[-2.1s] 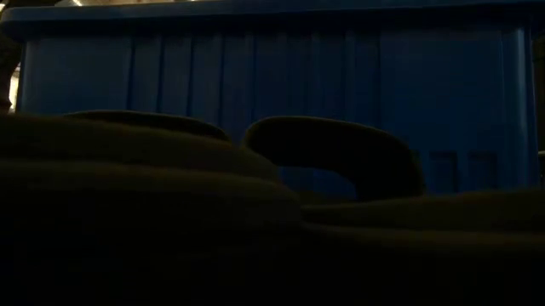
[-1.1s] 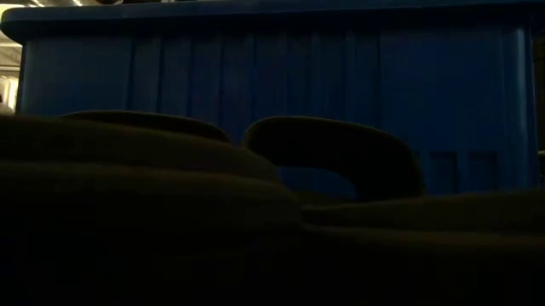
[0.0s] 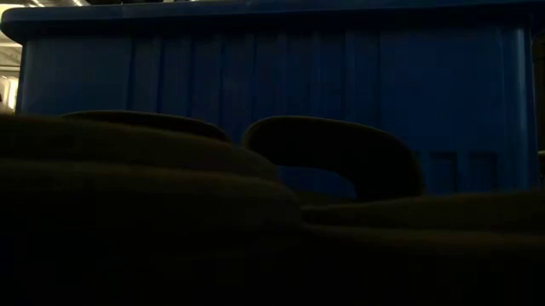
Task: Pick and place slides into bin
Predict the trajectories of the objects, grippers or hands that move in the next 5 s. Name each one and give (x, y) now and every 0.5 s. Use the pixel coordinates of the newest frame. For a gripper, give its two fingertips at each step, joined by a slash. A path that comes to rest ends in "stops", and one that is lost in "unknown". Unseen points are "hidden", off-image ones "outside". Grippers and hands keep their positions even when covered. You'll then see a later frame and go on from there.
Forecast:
dark olive slide sandal: (145, 208) (145, 208) (145, 208) (145, 208) (145, 208) (145, 208) (145, 208) (145, 208) (145, 208) (143, 206) (138, 196)

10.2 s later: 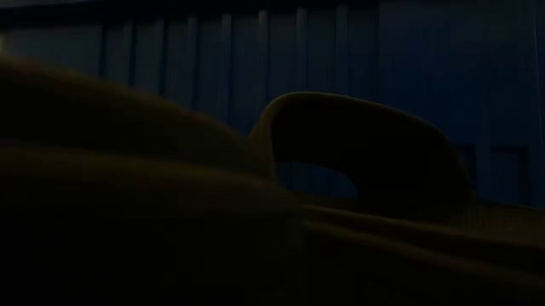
dark olive slide sandal: (138, 196) (138, 196) (138, 196) (138, 196) (138, 196) (138, 196) (142, 196) (158, 196) stops
dark olive slide sandal: (392, 211) (392, 211) (392, 211) (392, 211) (392, 211) (392, 211) (398, 209) (421, 204) stops
blue plastic bin: (272, 107) (272, 107) (272, 107) (272, 107) (272, 107) (272, 107) (280, 107) (312, 107) stops

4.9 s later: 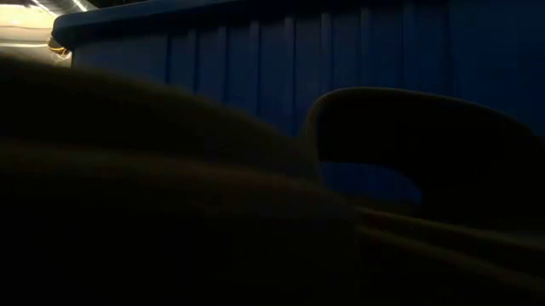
blue plastic bin: (315, 107) (318, 107) (318, 107) (318, 107) (318, 107) (318, 107) (322, 109) (327, 111) (332, 113) (334, 114) (336, 116)

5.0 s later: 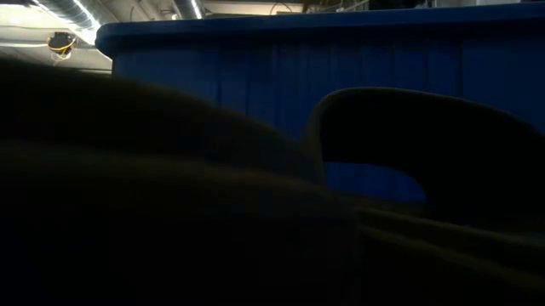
dark olive slide sandal: (162, 196) (159, 189) (144, 172) (126, 205) (139, 160) (152, 116) (181, 53) hidden hidden hidden hidden
dark olive slide sandal: (426, 204) (426, 204) (426, 204) (429, 204) (434, 204) (439, 204) stops
left gripper: outside (137, 58)/(156, 56) (114, 147)/(150, 142) (111, 164)/(139, 155) (120, 111)/(147, 103) (128, 59)/(155, 51) outside outside (218, 61)/(239, 61) (229, 75)/(251, 75) (238, 90)/(260, 90)

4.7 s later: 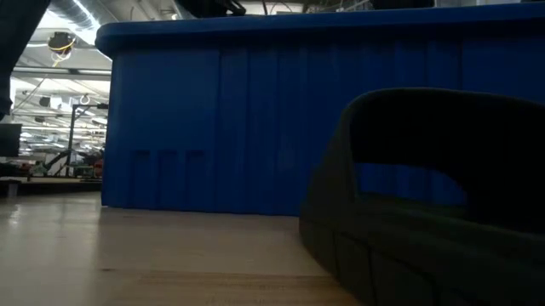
left gripper: (234, 81)/(255, 81) (241, 95)/(264, 95) (247, 110)/(272, 110) (249, 119)/(278, 119) (242, 119)/(283, 119) (234, 112)/(281, 112) (224, 88)/(269, 88) (230, 19)/(250, 11) (166, 25)/(194, 20) (133, 27)/(164, 23) (127, 27)/(157, 23)

